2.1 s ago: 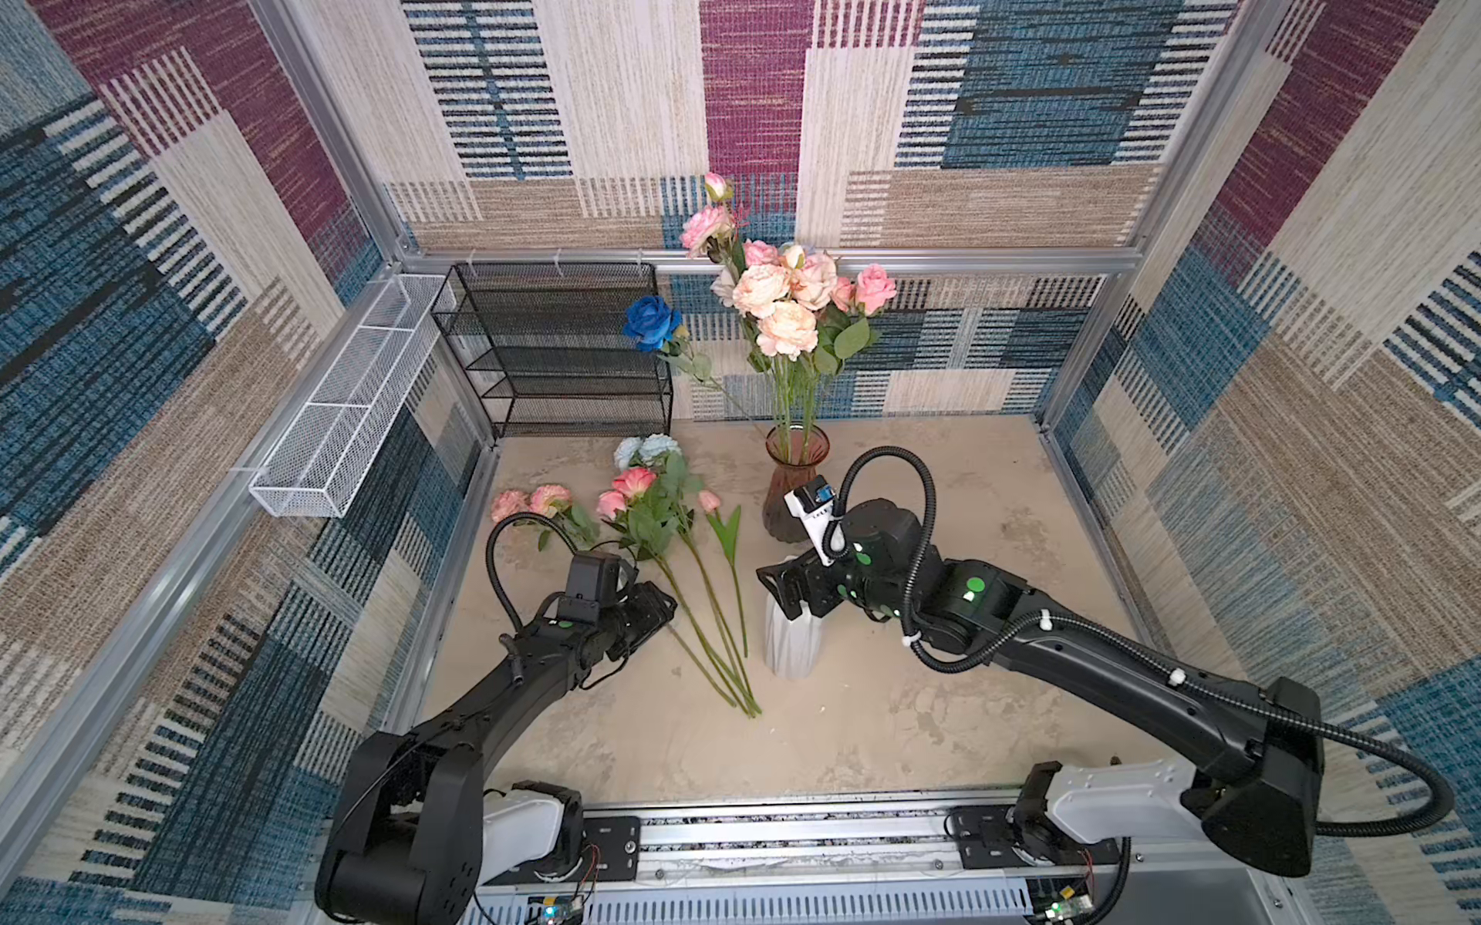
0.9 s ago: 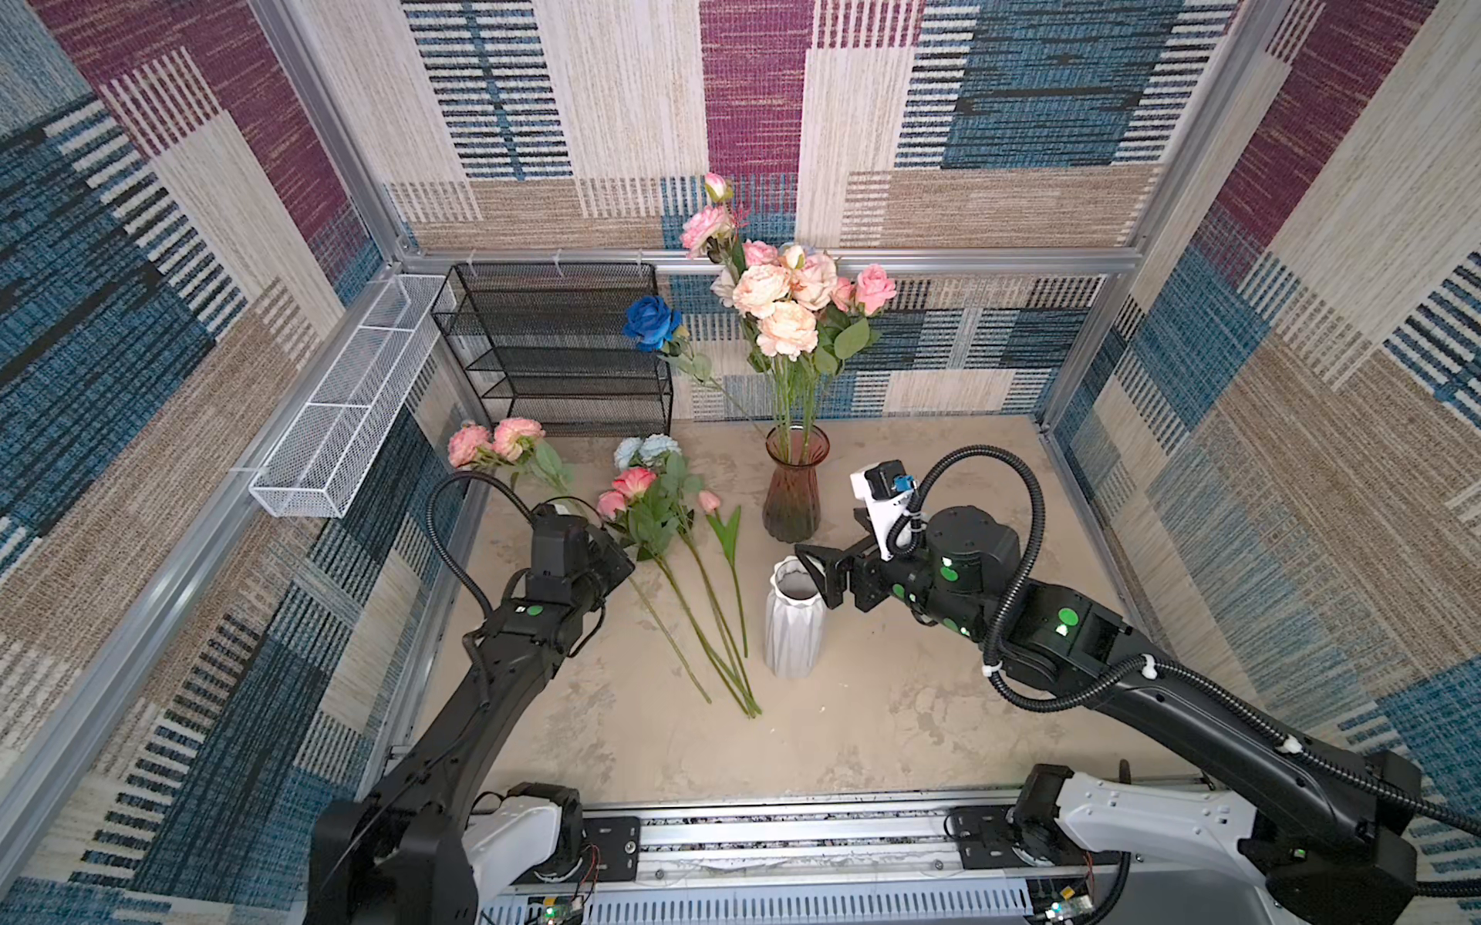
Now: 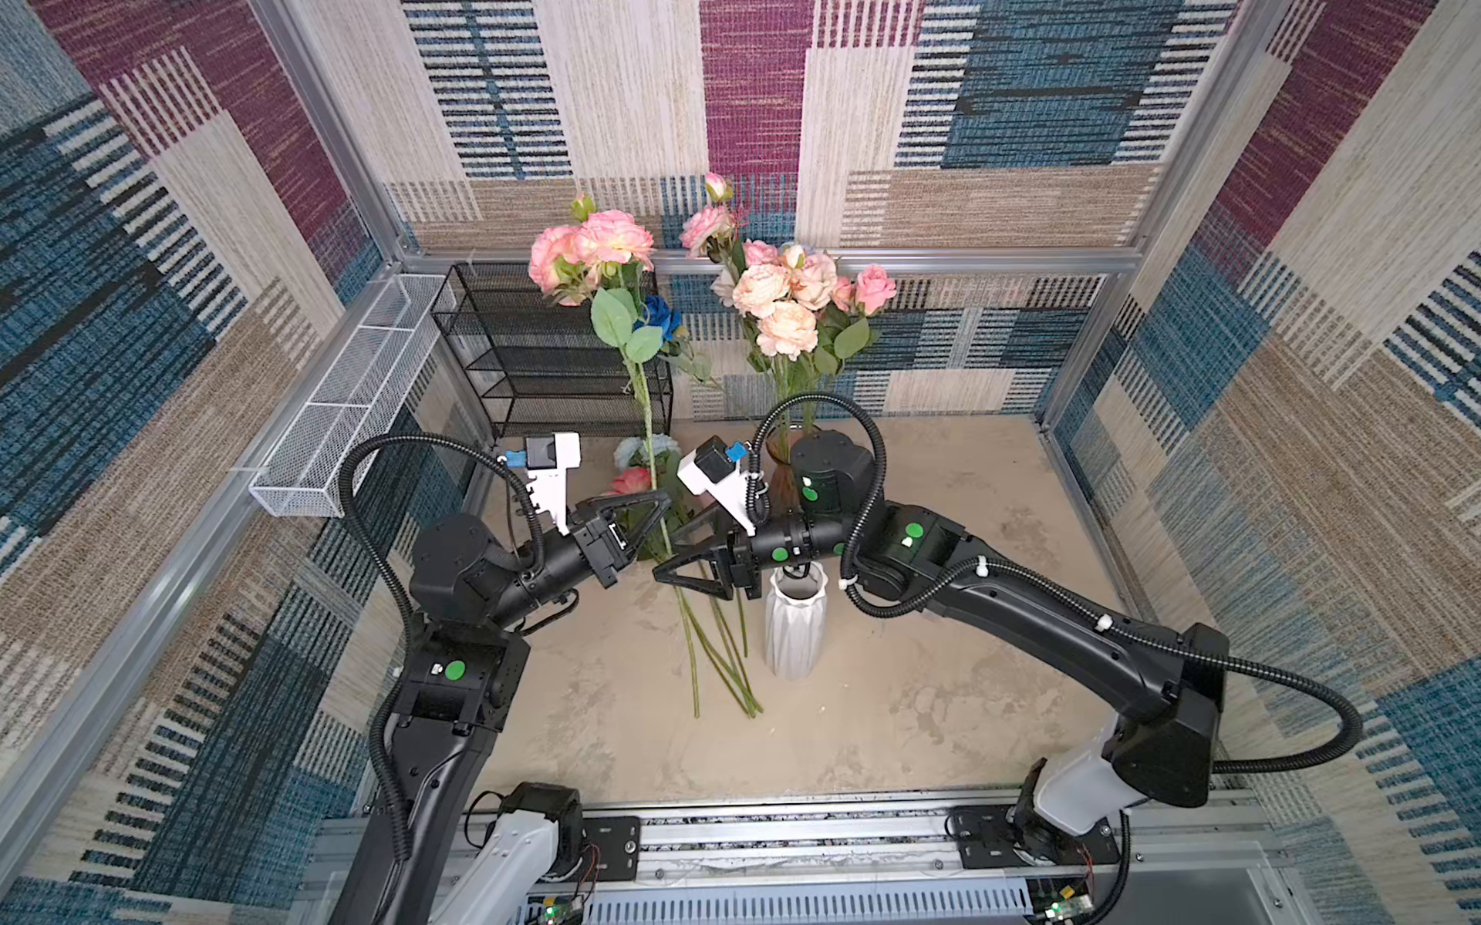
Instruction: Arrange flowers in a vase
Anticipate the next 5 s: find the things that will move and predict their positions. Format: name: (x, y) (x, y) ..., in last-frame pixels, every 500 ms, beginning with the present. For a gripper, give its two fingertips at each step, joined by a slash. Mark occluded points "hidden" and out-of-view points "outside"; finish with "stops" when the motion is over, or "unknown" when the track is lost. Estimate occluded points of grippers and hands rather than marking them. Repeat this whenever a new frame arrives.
pink two-bloom flower spray: (629, 405) (750, 318) (870, 231) (803, 284) (798, 367) stops
large coral rose: (676, 576) (676, 576) (676, 576) (676, 576) (676, 576) (676, 576) (675, 576) (671, 578) (668, 553) (665, 529) (662, 504)
left gripper: (664, 502)/(664, 493) (656, 542)/(665, 511) (648, 583)/(666, 530) (649, 592)/(666, 548) (649, 593)/(666, 556) (647, 593)/(666, 565) (655, 579)/(673, 561) (666, 573)/(673, 567) (663, 560)/(669, 552) (660, 546)/(664, 537) (657, 532)/(659, 523)
right gripper: (655, 573)/(671, 550) (731, 509)/(743, 495) (808, 444)/(815, 439) (795, 502)/(803, 495) (785, 547)/(800, 534) (804, 545)/(837, 513) (820, 543)/(852, 513) (824, 543)/(856, 513) (764, 567)/(792, 532) (704, 590)/(728, 550) (643, 613)/(664, 569)

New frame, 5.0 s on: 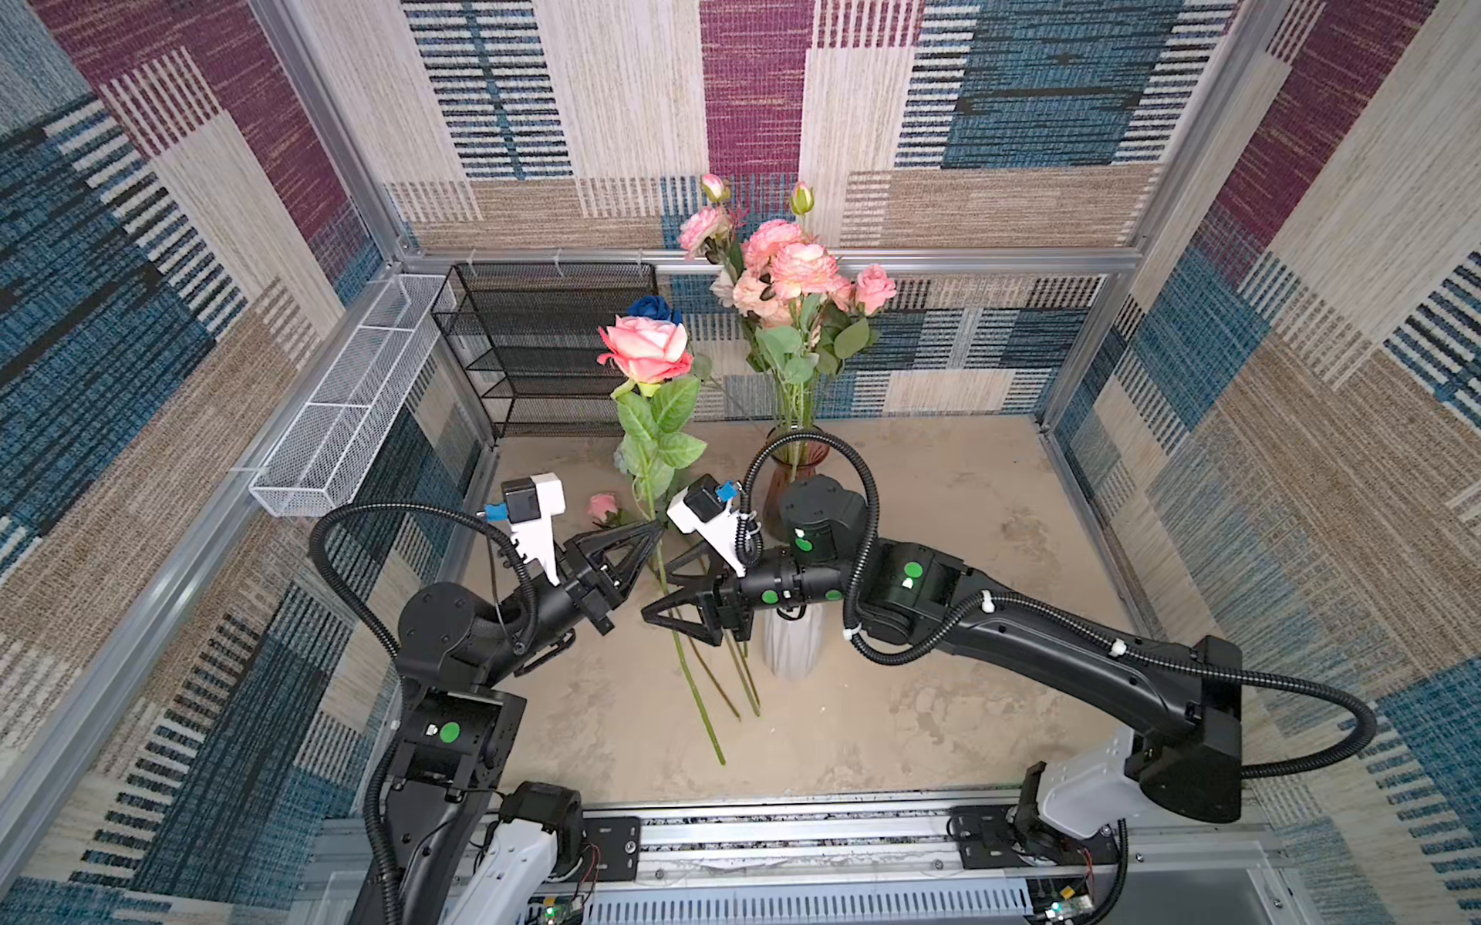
large coral rose: (662, 504) (717, 474) (898, 365) (877, 398) (828, 492) (833, 505) (832, 497) stops
left gripper: (657, 532)/(659, 523) (653, 567)/(676, 520) (655, 567)/(673, 513) (657, 575)/(673, 525) (659, 579)/(677, 534) (657, 587)/(675, 554) (661, 587)/(680, 564) (680, 564)/(701, 541) (677, 559)/(695, 540) (673, 555)/(690, 539) (677, 547)/(695, 525)
right gripper: (643, 613)/(664, 569) (697, 578)/(703, 571) (812, 474)/(819, 467) (813, 469)/(821, 462) (795, 527)/(815, 512) (817, 540)/(853, 513) (835, 548)/(875, 522) (845, 553)/(886, 525) stops

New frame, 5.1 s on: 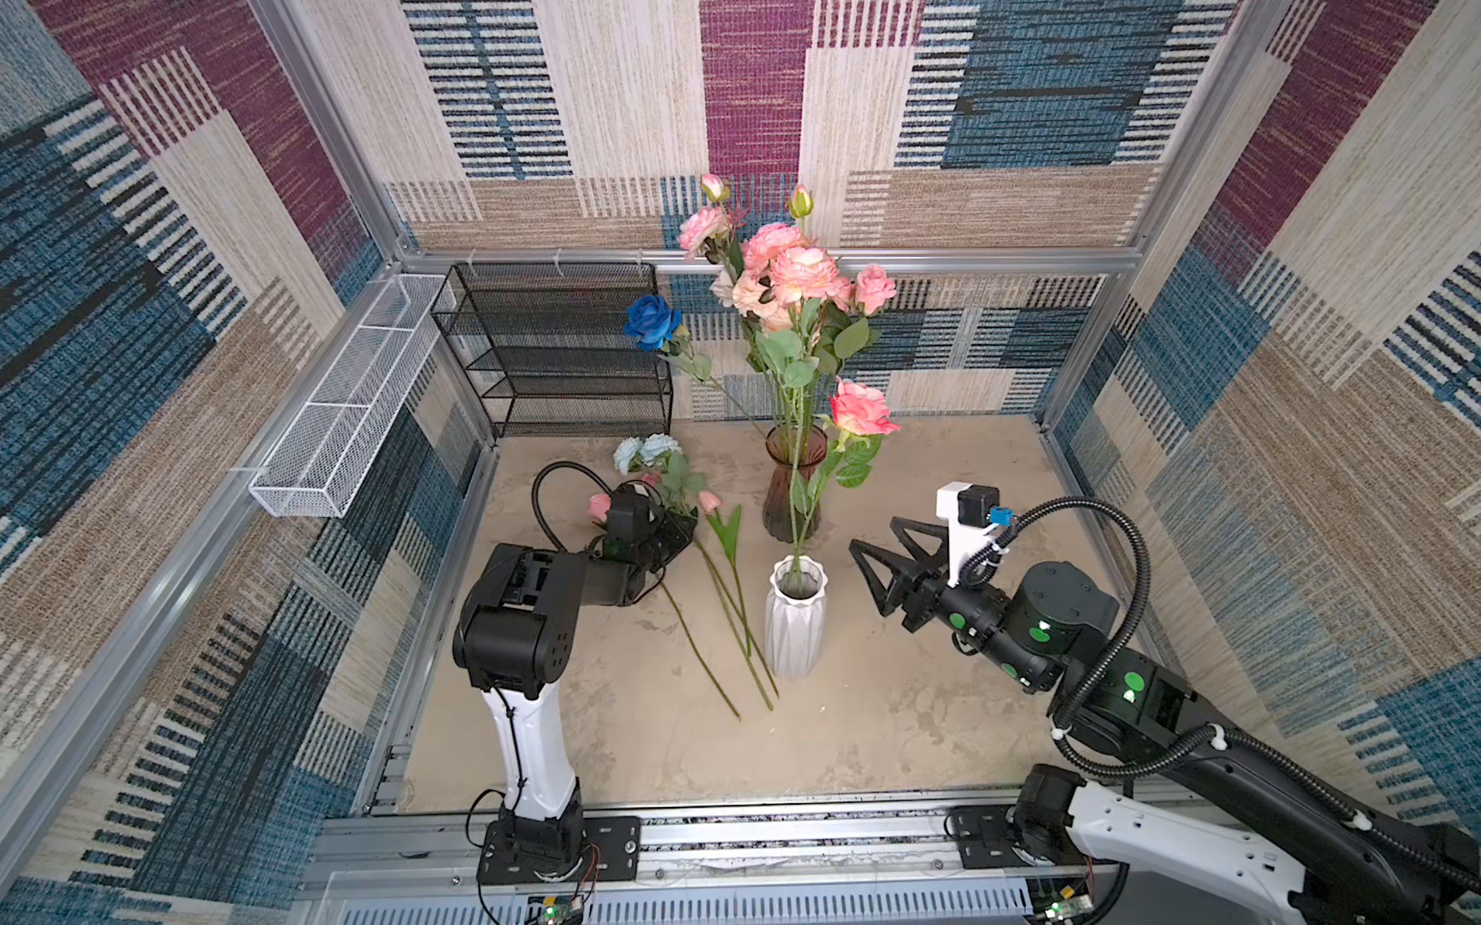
hot pink rose: (703, 573) (697, 576) (693, 584) (690, 593) (690, 594) (692, 593) (676, 575) (655, 550) (651, 528) (662, 514) (719, 470)
left gripper: (678, 546)/(697, 523) (680, 541)/(692, 530) (671, 554)/(686, 538) (665, 569)/(681, 550) (667, 579)/(685, 562) (672, 568)/(684, 559) (660, 557)/(668, 550) (643, 525)/(649, 516) (643, 498)/(646, 489) (657, 506)/(664, 491) (655, 518)/(671, 487)
right gripper: (849, 543)/(891, 520) (847, 539)/(889, 516) (852, 540)/(894, 516) (856, 541)/(900, 516) (856, 541)/(899, 518) (855, 541)/(897, 518) (868, 538)/(909, 514) (822, 552)/(854, 520) (721, 577)/(742, 539) (674, 581)/(688, 557) (709, 549)/(716, 543)

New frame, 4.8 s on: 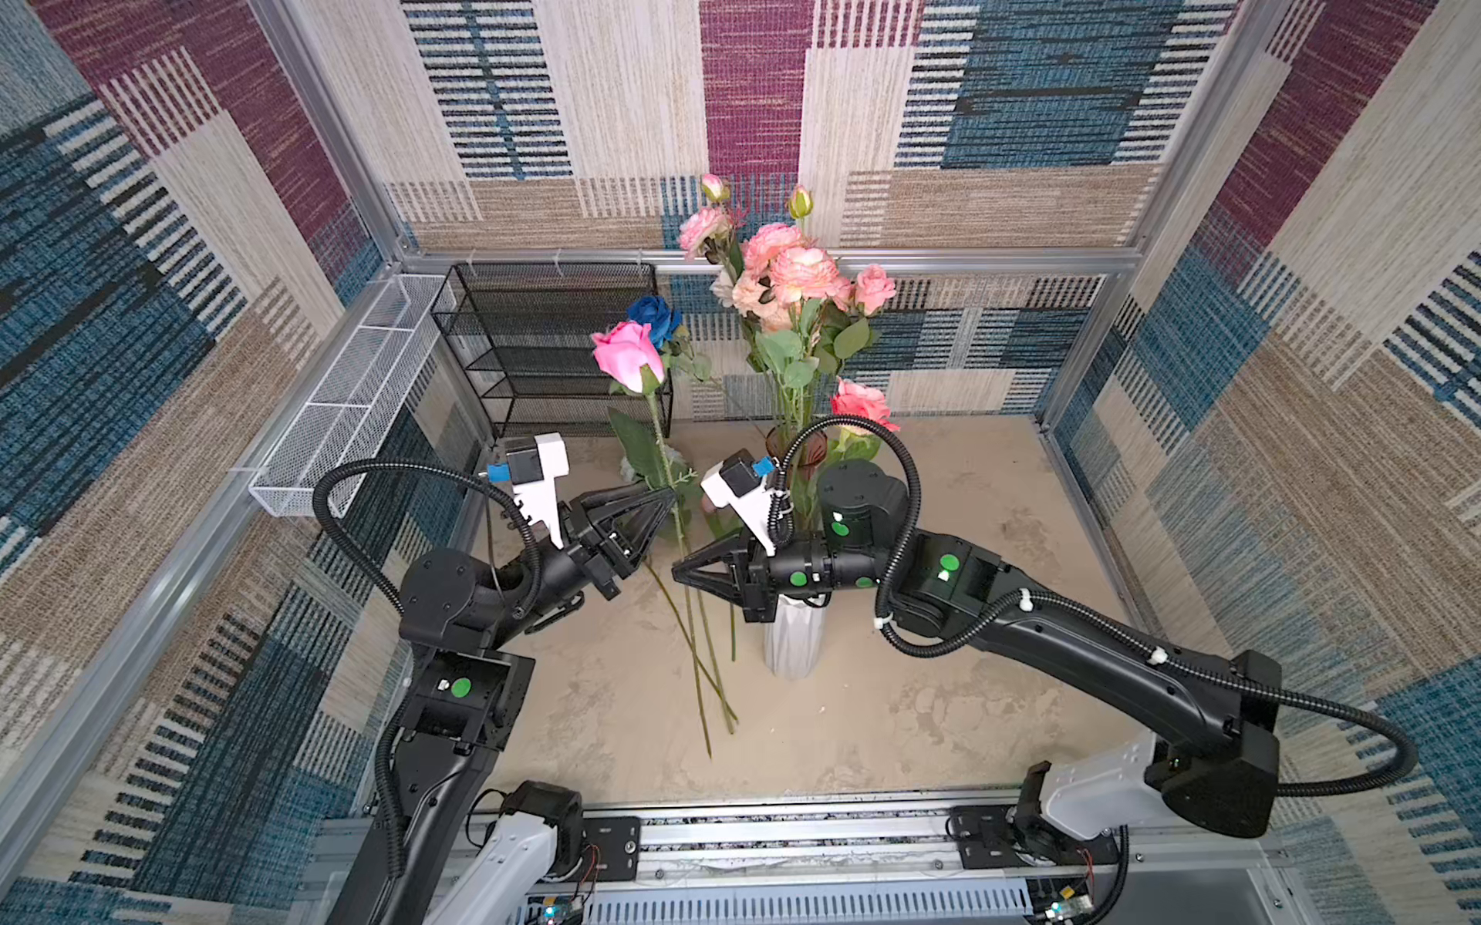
hot pink rose: (669, 506) (794, 416) (875, 358) (811, 454) (784, 504) stops
light blue flower spray: (683, 557) (683, 557) (683, 557) (683, 557) (683, 557) (683, 557) (683, 557) (683, 557) (659, 518) (608, 457) (597, 425)
left gripper: (659, 511)/(673, 488) (648, 527)/(666, 486) (653, 555)/(669, 504) (658, 562)/(672, 513) (665, 564)/(682, 524) (680, 556)/(704, 540) (684, 553)/(704, 544) (687, 551)/(700, 546) (673, 532)/(682, 527) (628, 477)/(635, 471) (627, 481)/(632, 473)
right gripper: (671, 573)/(678, 567) (766, 513)/(773, 506) (828, 446)/(835, 439) (788, 516)/(799, 509) (794, 537)/(827, 509) (823, 539)/(859, 509) (841, 539)/(878, 510) (858, 539)/(895, 511) (866, 539)/(905, 509) (866, 541)/(900, 503) (749, 582)/(770, 533)

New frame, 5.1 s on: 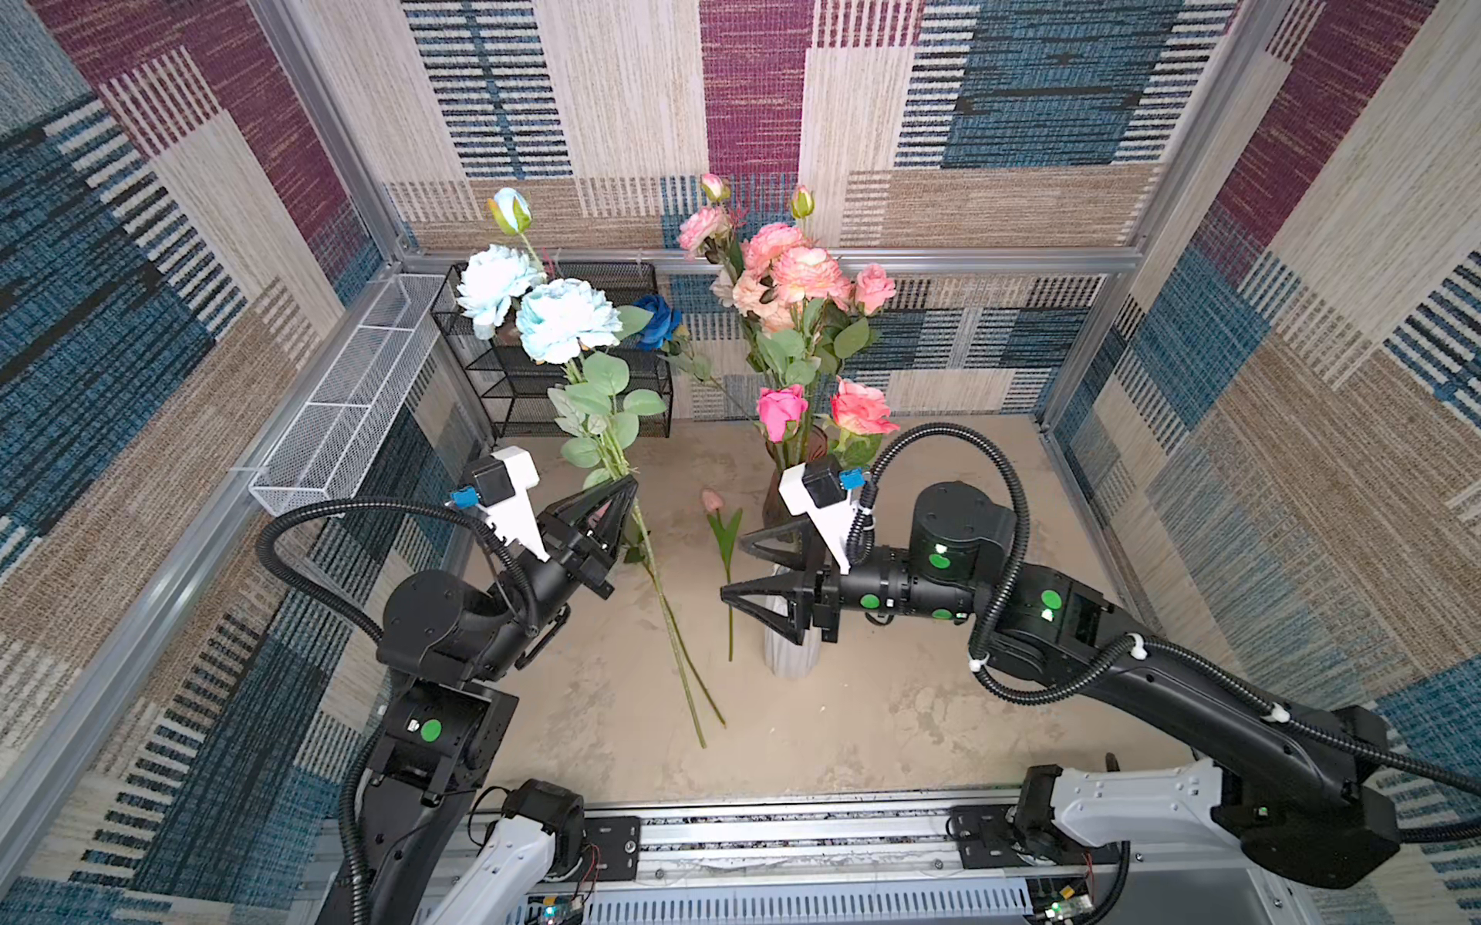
light blue flower spray: (597, 421) (644, 409) (724, 372) (884, 277) (801, 282) (743, 446) (710, 467) stops
left gripper: (629, 486)/(634, 476) (669, 504)/(676, 491) (672, 522)/(682, 493) (650, 548)/(662, 495) (650, 567)/(657, 518) (655, 573)/(662, 525) (647, 584)/(659, 545) (640, 585)/(658, 557) (638, 578)/(663, 556) (637, 573)/(662, 559) (628, 569)/(648, 560)
right gripper: (720, 592)/(738, 541) (684, 590)/(698, 556) (727, 547)/(734, 540) (826, 474)/(833, 467) (805, 467)/(812, 460) (780, 536)/(791, 530) (805, 556)/(840, 518) (837, 563)/(871, 521) (862, 565)/(895, 525) (879, 565)/(911, 526) (883, 561)/(916, 523)

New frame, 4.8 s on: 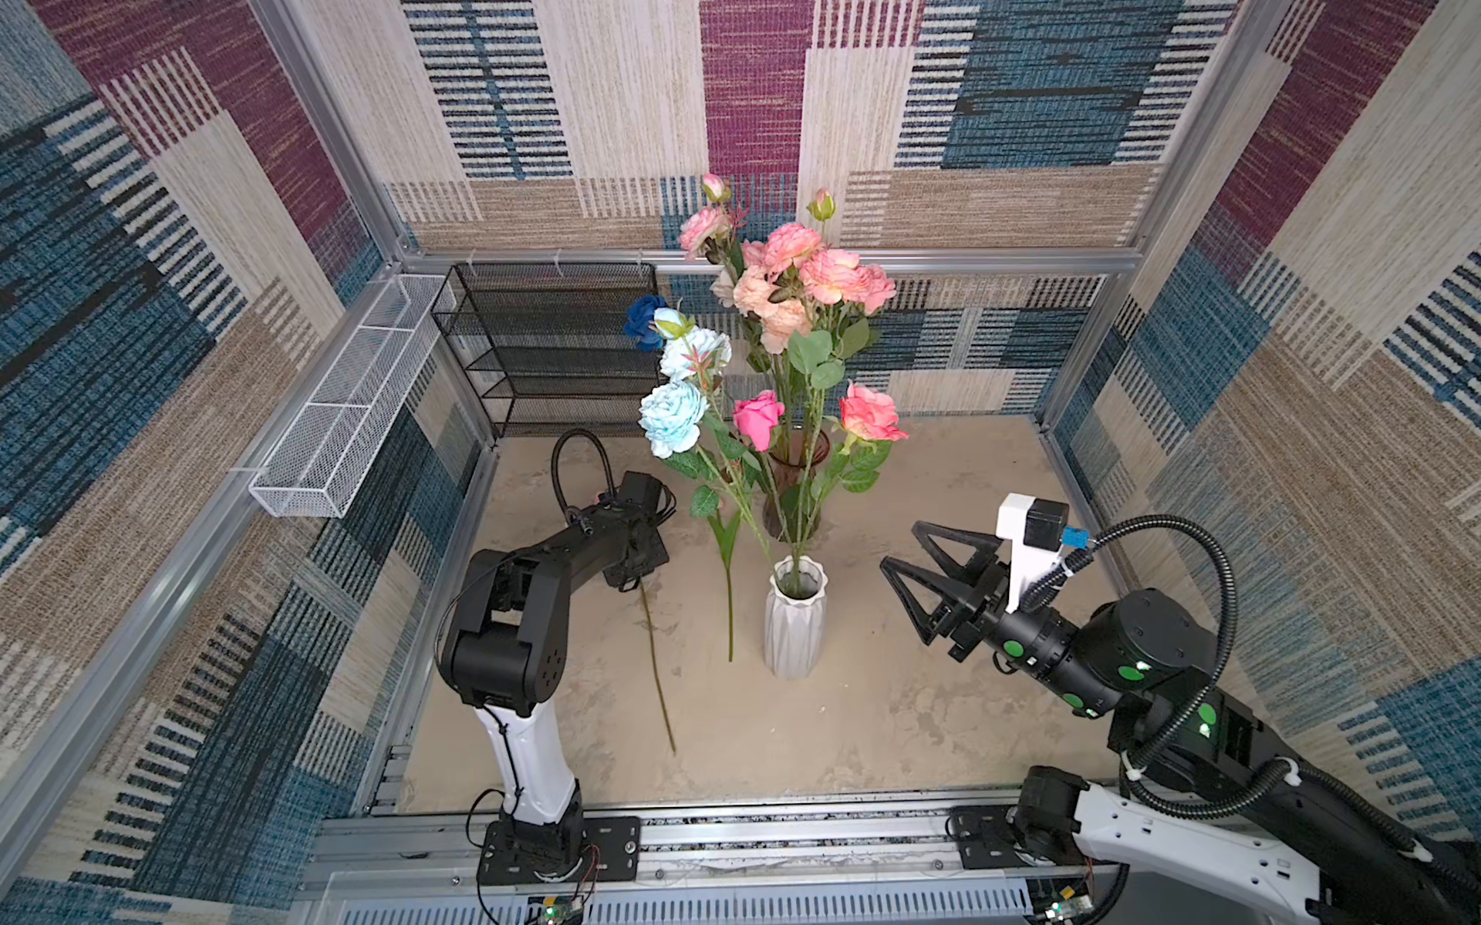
small pale pink rose: (643, 604) (622, 606) (622, 606) (622, 606) (622, 602) (621, 593) (625, 569) (632, 574) (639, 580) stops
left gripper: (639, 571)/(655, 564) (611, 567)/(639, 553) (607, 575)/(636, 558) (601, 584)/(634, 564) (600, 585)/(631, 566) (606, 572)/(622, 563) (609, 555)/(620, 548) (616, 567)/(632, 555) (622, 580)/(643, 562) (629, 592)/(655, 569) (632, 596)/(662, 571)
right gripper: (882, 562)/(914, 525) (886, 560)/(919, 520) (878, 561)/(910, 520) (876, 562)/(908, 520) (884, 562)/(916, 521) (888, 562)/(921, 522) (886, 560)/(916, 520) (875, 563)/(906, 525) (863, 567)/(896, 530) (852, 571)/(886, 534) (869, 576)/(904, 539)

